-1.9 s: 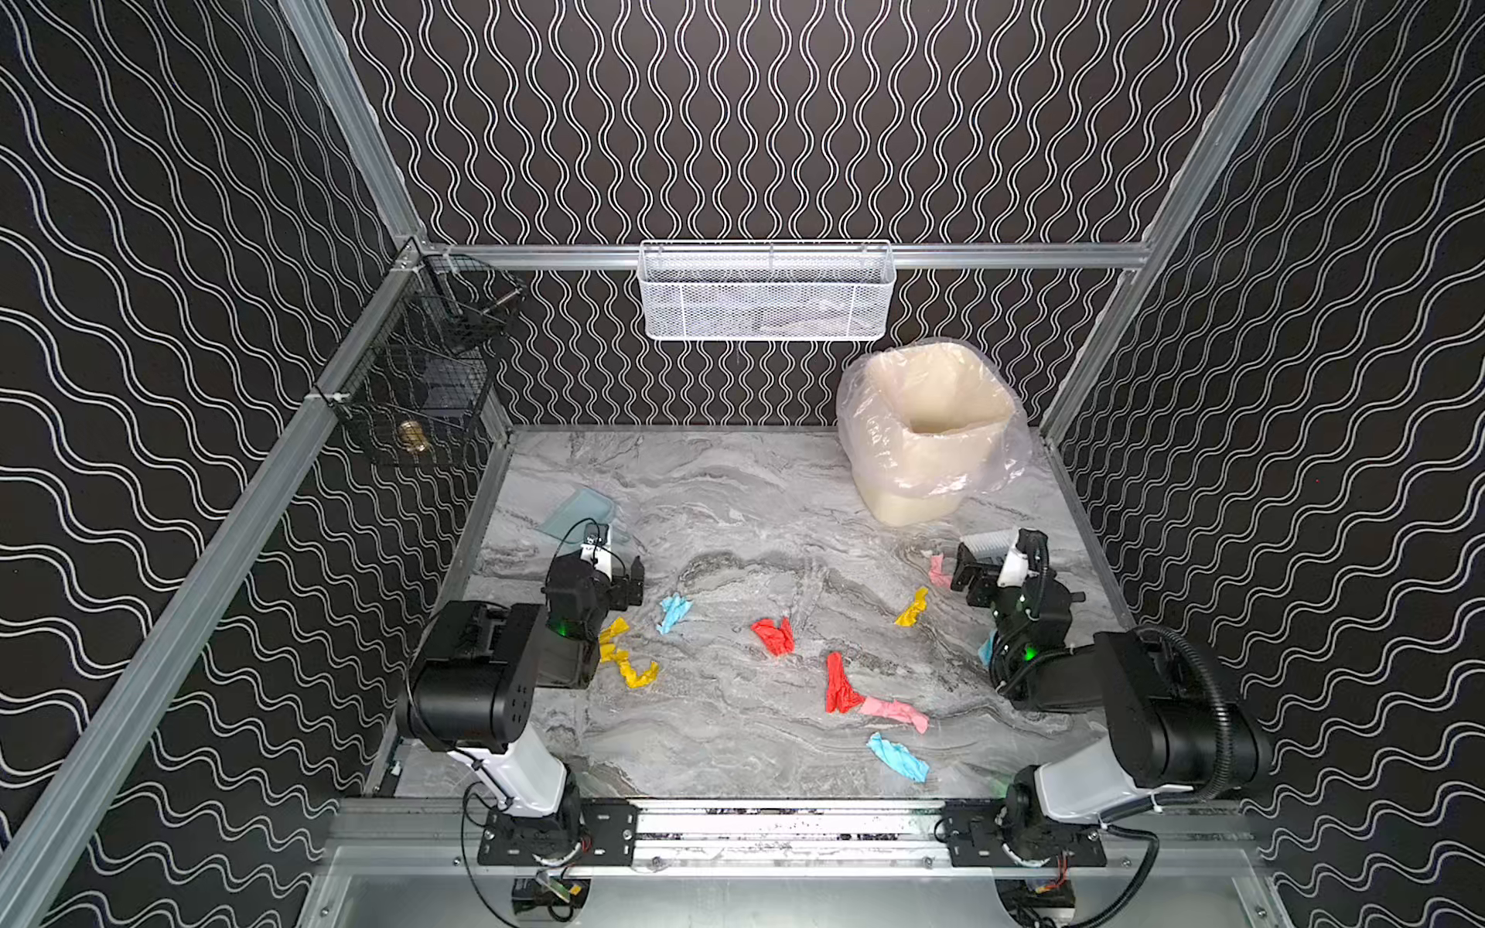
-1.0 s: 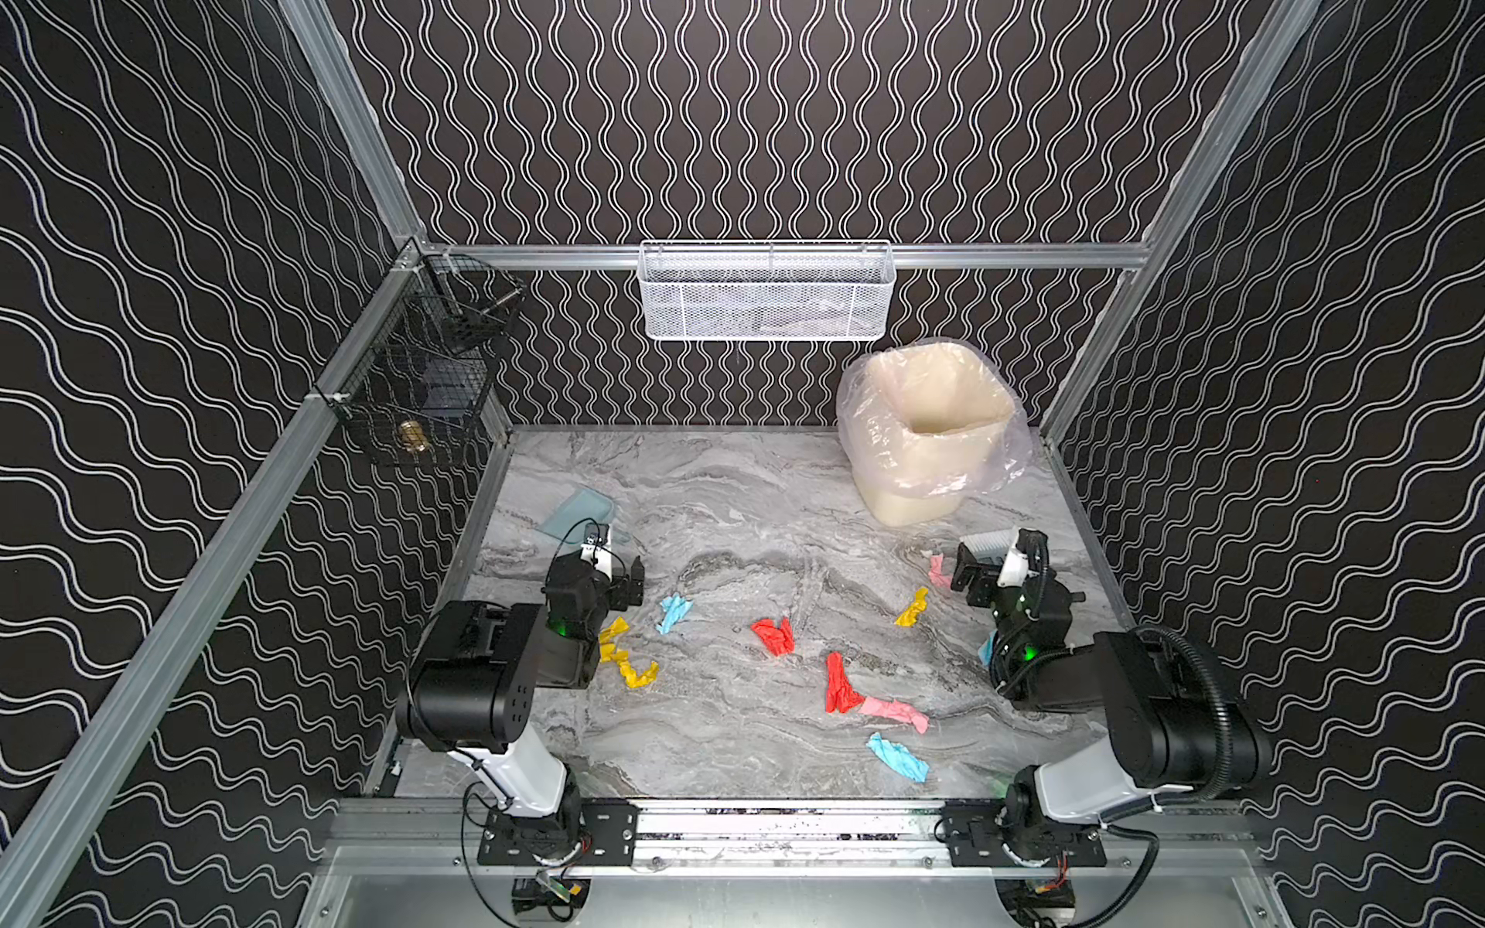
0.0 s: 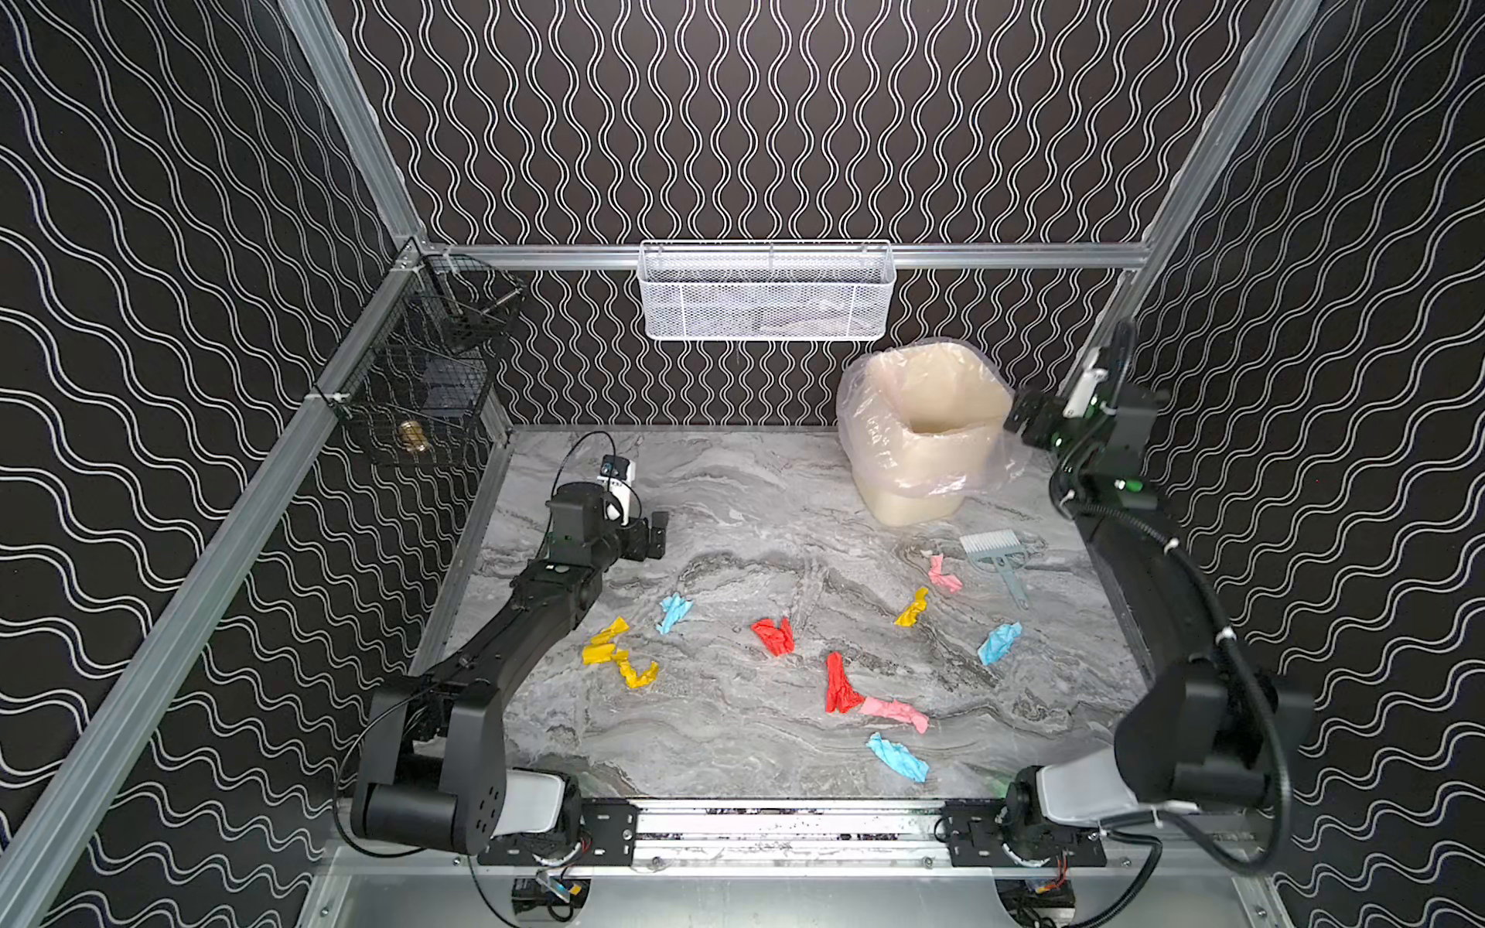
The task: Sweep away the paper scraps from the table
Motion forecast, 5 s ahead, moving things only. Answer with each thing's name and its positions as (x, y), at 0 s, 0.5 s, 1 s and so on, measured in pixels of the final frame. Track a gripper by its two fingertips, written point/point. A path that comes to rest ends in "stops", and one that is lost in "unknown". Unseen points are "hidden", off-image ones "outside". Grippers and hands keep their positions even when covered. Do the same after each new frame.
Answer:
cream bin with plastic liner: (931, 432) (931, 432) (931, 432) (916, 436) (855, 453) (780, 462) stops
robot's left gripper: (613, 506)/(666, 514) (657, 501)/(707, 510) (660, 505)/(710, 513) (660, 513)/(709, 520) (646, 524)/(698, 531) (625, 543)/(680, 548) (623, 546)/(678, 552) (626, 547)/(680, 552) (633, 559)/(686, 564) stops
robot's right gripper: (1023, 390)/(1086, 406) (1005, 389)/(1047, 408) (995, 402)/(1018, 414) (981, 403)/(995, 410) (904, 425)/(915, 430) (840, 422)/(852, 429) (830, 411)/(856, 427) (889, 408)/(922, 428) (1006, 521)/(1037, 541) (1009, 574)/(1038, 592) (1001, 580)/(1026, 597)

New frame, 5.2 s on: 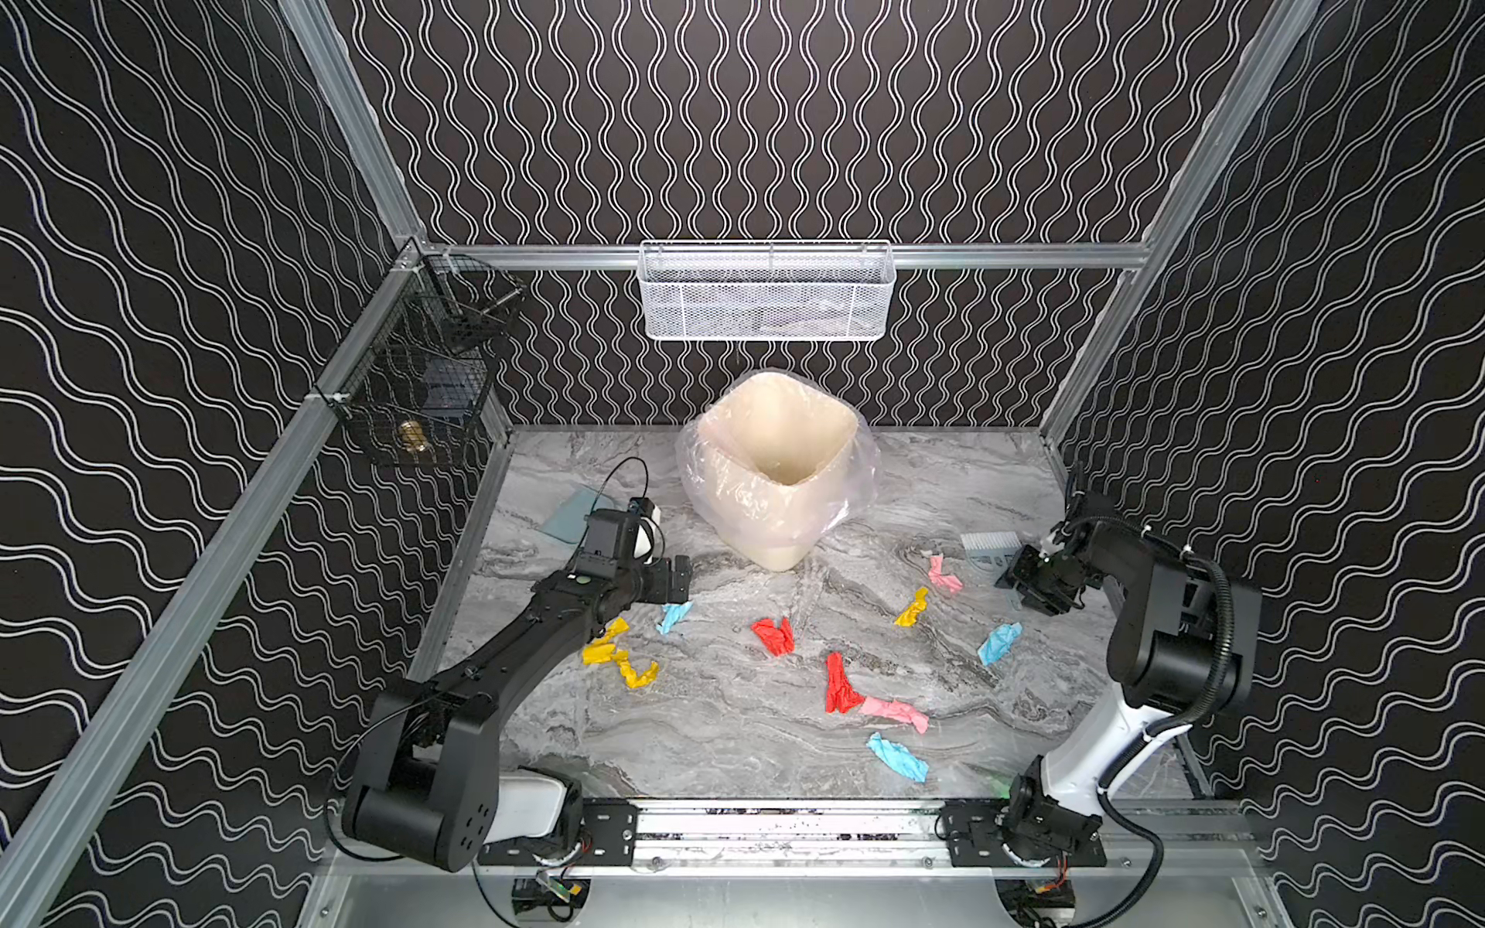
light blue hand brush: (998, 557) (998, 557) (998, 557) (1002, 556) (1009, 554) (1004, 515) (993, 432) (902, 410) (844, 420) (821, 425) (819, 407)
robot's left gripper: (639, 569)/(691, 572) (640, 569)/(692, 572) (640, 568)/(692, 572) (639, 567)/(691, 570) (637, 565)/(690, 569) (633, 525)/(688, 530) (715, 457)/(770, 470) (795, 443)/(837, 439) (813, 427)/(842, 419) (825, 419)/(826, 419) (813, 401)/(816, 400)
robot's right gripper: (996, 584)/(1020, 600) (999, 593)/(1020, 602) (998, 596)/(1016, 602) (998, 598)/(1012, 602) (999, 598)/(1008, 600) (1007, 570)/(1016, 572) (982, 479)/(992, 480) (894, 462)/(903, 461) (840, 476)/(848, 474) (836, 484)/(845, 482) (855, 467)/(902, 466)

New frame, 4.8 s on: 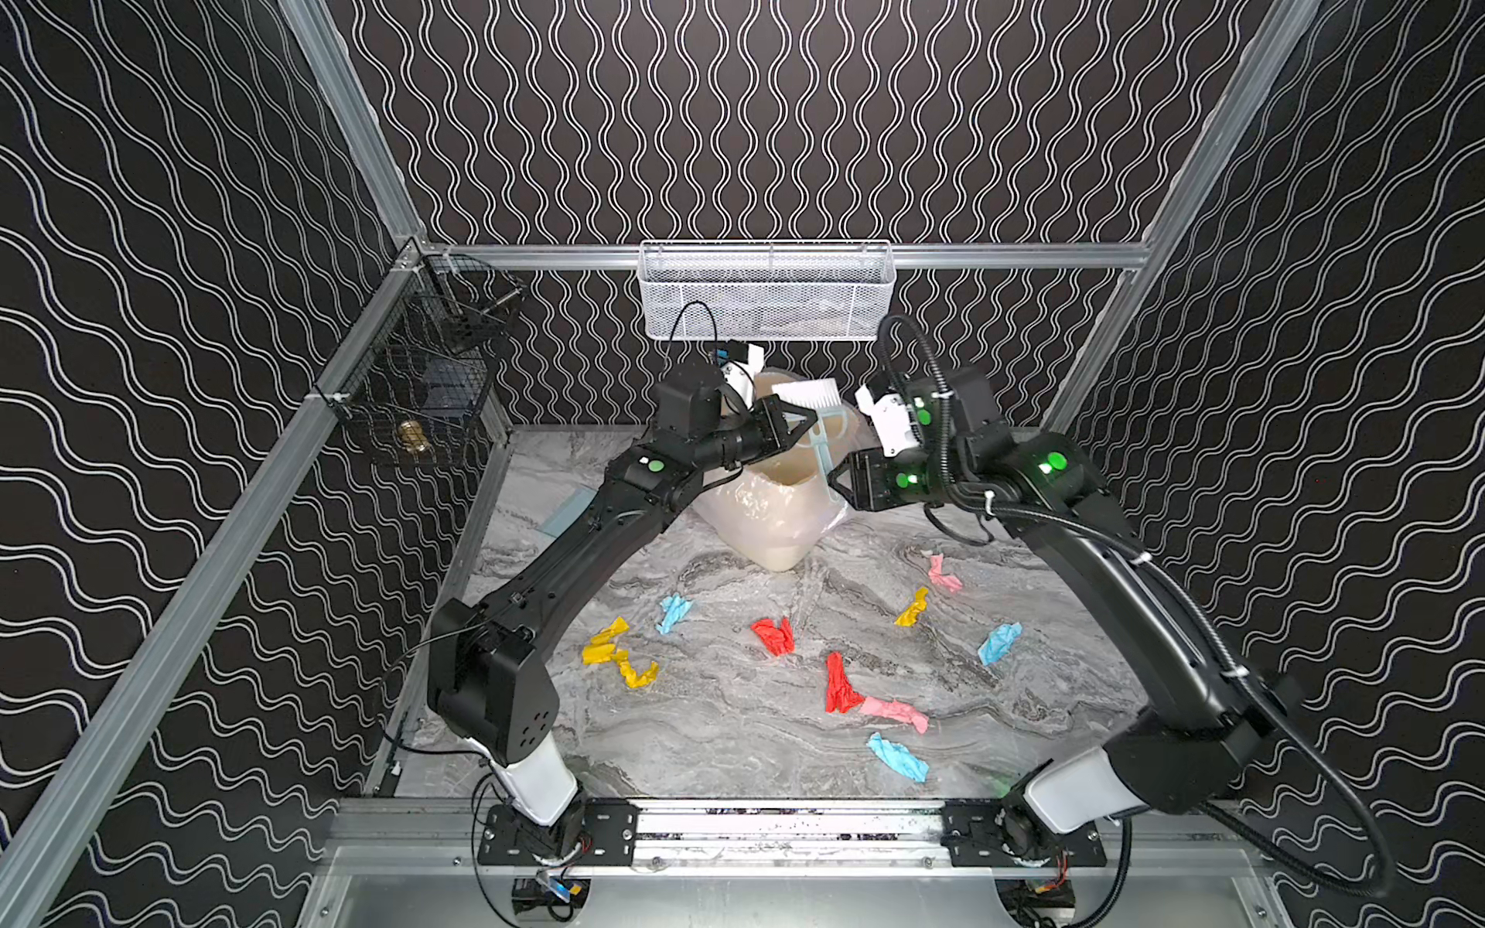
light blue hand brush: (814, 422) (829, 388) (851, 370) (859, 363) (868, 356) (890, 350) (956, 355) (978, 384) stops
robot's left gripper: (811, 415)/(813, 414) (828, 383)/(830, 381) (845, 370)/(846, 369) (846, 369)/(848, 367) (847, 369)/(848, 367) (802, 389)/(827, 361) (658, 458)/(704, 424) (586, 534)/(635, 501) (593, 550)/(632, 524) (604, 554)/(631, 532) (611, 554)/(631, 537)
robot's right gripper: (833, 480)/(863, 472) (871, 454)/(895, 465) (890, 436)/(891, 442) (899, 431)/(898, 434) (900, 430)/(900, 431) (935, 409)/(935, 410) (999, 417)/(999, 418) (1016, 435)/(1017, 436) stops

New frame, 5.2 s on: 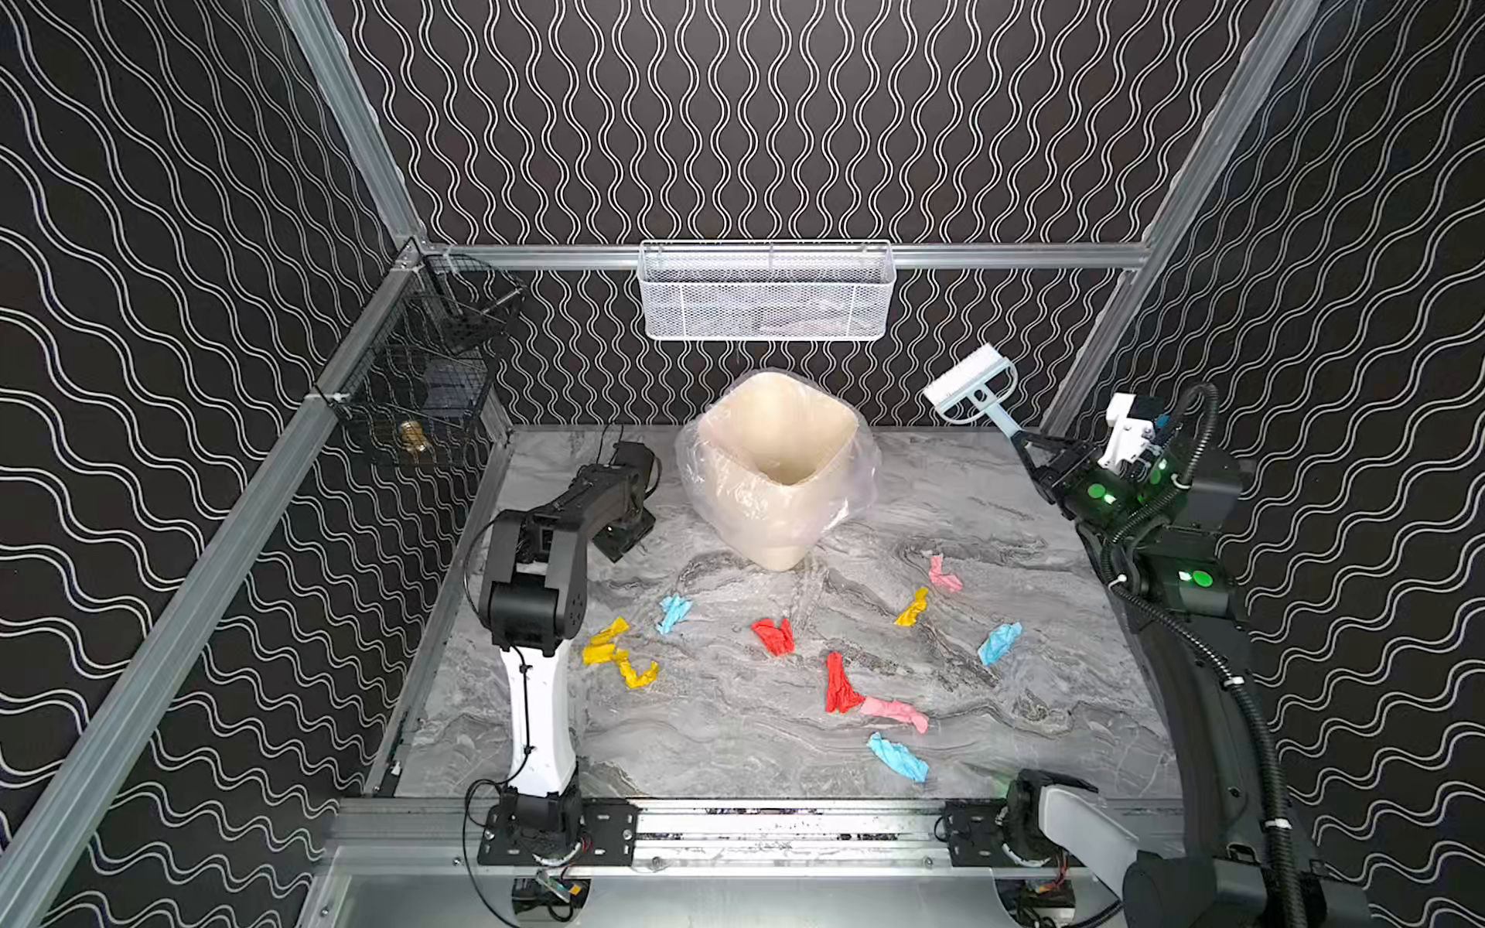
robot's left gripper: (611, 553)/(628, 536) (613, 546)/(626, 534) (615, 544)/(620, 540) (614, 534)/(617, 532) (621, 543)/(624, 540) (632, 550)/(635, 548) (625, 563)/(634, 556) (608, 567)/(629, 557) stops

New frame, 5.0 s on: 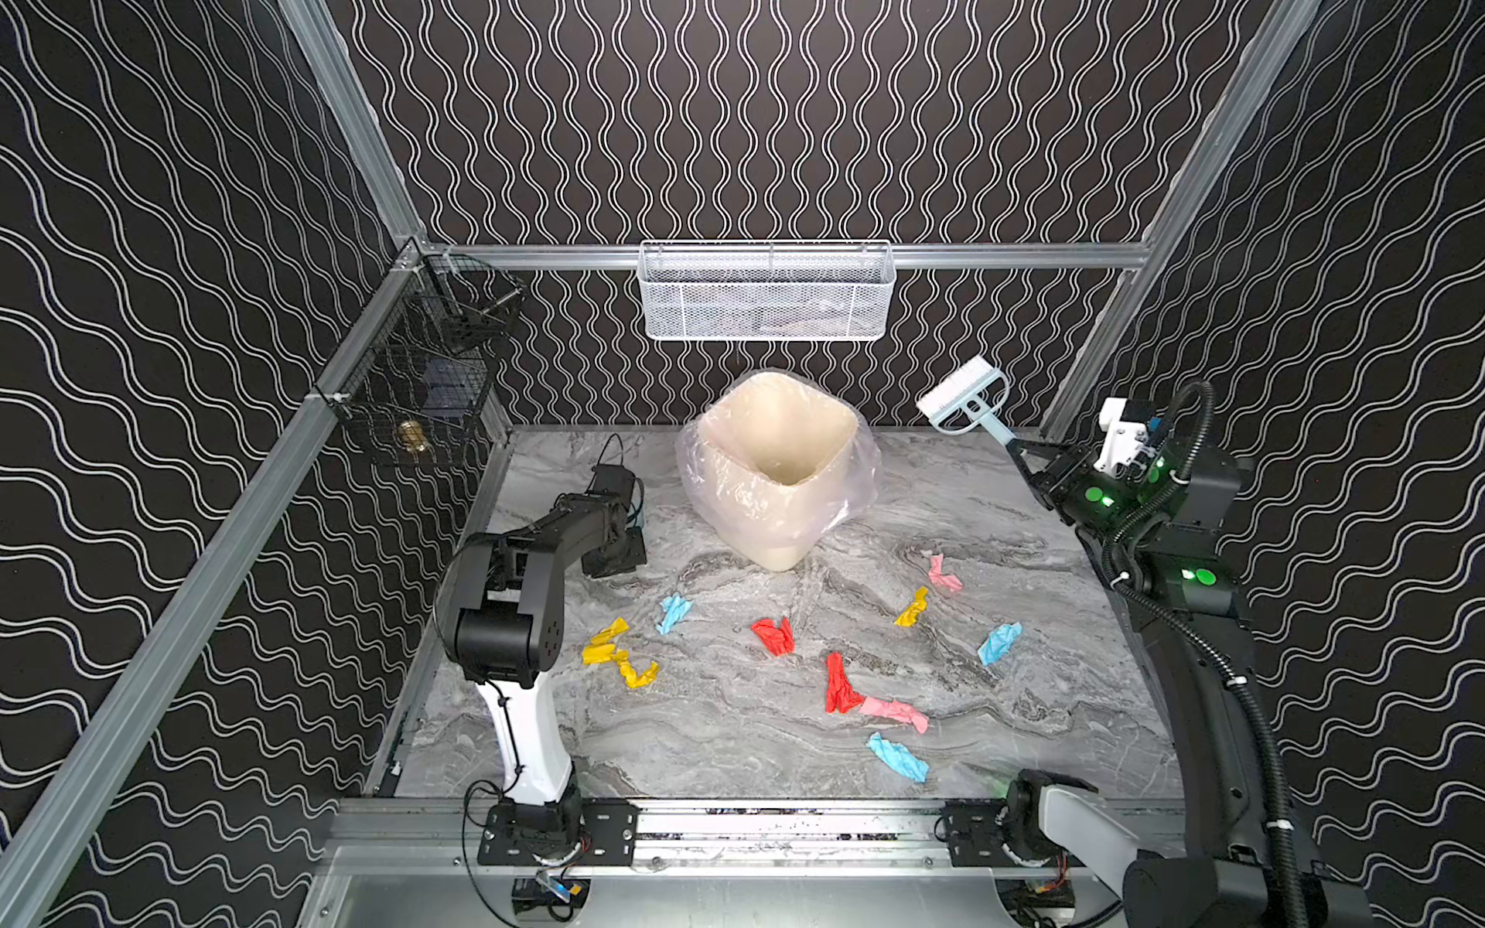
light blue hand brush: (972, 404) (972, 404) (972, 404) (974, 423) (969, 486) (951, 549) (919, 610) (901, 633) (893, 620) (881, 635) (869, 655)
blue dustpan: (610, 517) (609, 517) (606, 513) (607, 503) (655, 536) (722, 623) (764, 681) (786, 705) (794, 713) stops
robot's left gripper: (616, 567)/(624, 566) (613, 568)/(619, 567) (610, 565)/(617, 563) (601, 562)/(609, 561) (620, 601)/(628, 602) (671, 686)/(678, 690) (693, 732)/(700, 738) (710, 746)/(716, 753) (718, 746)/(724, 754) stops
robot's right gripper: (1011, 445)/(1012, 446) (1011, 445)/(1012, 447) (1011, 444)/(1012, 446) (1014, 457)/(1016, 459) (1012, 517)/(1014, 519) (999, 570)/(1001, 572) (956, 628)/(958, 629) (934, 636)/(937, 636) (915, 620)/(918, 620) (905, 640)/(908, 639) (893, 656)/(896, 656)

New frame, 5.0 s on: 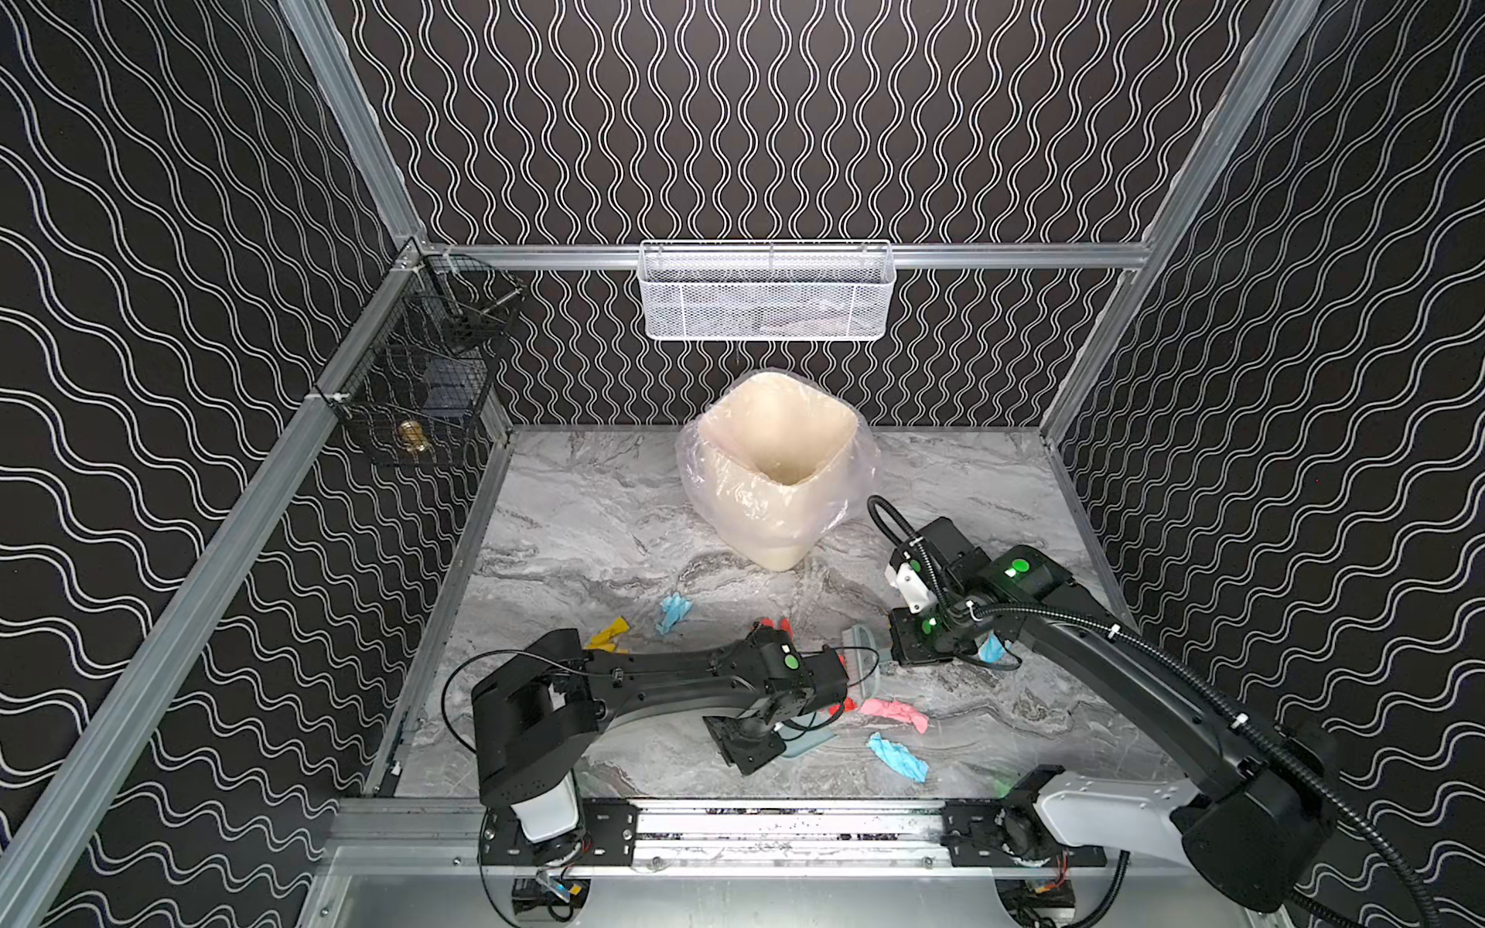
light blue hand brush: (870, 654) (851, 664) (845, 664) (842, 664) (875, 617) (892, 591) (900, 576) (898, 568) (898, 567) (900, 574) (900, 582)
blue dustpan: (801, 719) (801, 719) (801, 719) (796, 713) (789, 673) (758, 599) (718, 511) (684, 446) (695, 404) (702, 393) (708, 397)
red paper scrap: (835, 696) (819, 717) (815, 717) (799, 721) (804, 693) hidden hidden (698, 469) hidden hidden (710, 401)
robot's left gripper: (725, 746)/(730, 754) (728, 744)/(732, 751) (729, 744)/(734, 751) (729, 739)/(734, 747) (734, 722)/(739, 729) (727, 665)/(734, 671) (663, 587)/(672, 591) (649, 514)/(657, 516) (661, 477)/(669, 480) (660, 459)/(666, 464) (668, 458)/(673, 464)
robot's right gripper: (894, 655)/(897, 655) (879, 661)/(882, 660) (874, 666)/(877, 666) (866, 671)/(868, 670) (920, 609)/(922, 610) (939, 590)/(941, 591) (946, 581)/(948, 582) (945, 573)/(947, 574) (946, 573)/(948, 574) (946, 579)/(948, 580) (947, 588)/(949, 589)

